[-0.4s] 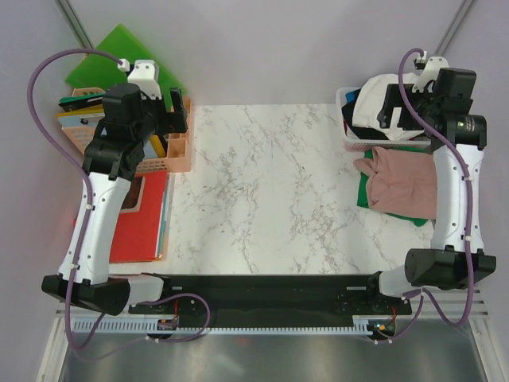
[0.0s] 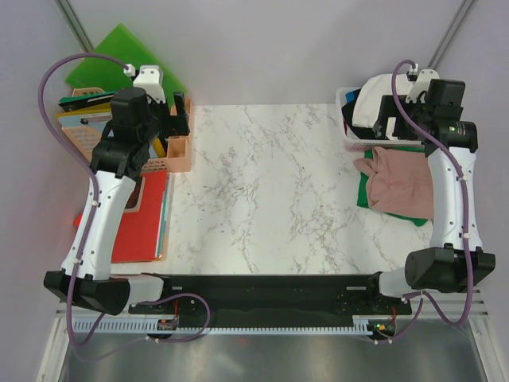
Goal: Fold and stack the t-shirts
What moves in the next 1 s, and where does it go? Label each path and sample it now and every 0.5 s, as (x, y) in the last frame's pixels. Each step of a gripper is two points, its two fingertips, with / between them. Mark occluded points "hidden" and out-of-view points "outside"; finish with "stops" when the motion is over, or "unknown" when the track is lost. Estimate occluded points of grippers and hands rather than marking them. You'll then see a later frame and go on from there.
robot's right gripper: (375, 127)/(405, 127) (371, 139)/(400, 139) (369, 144)/(398, 145)

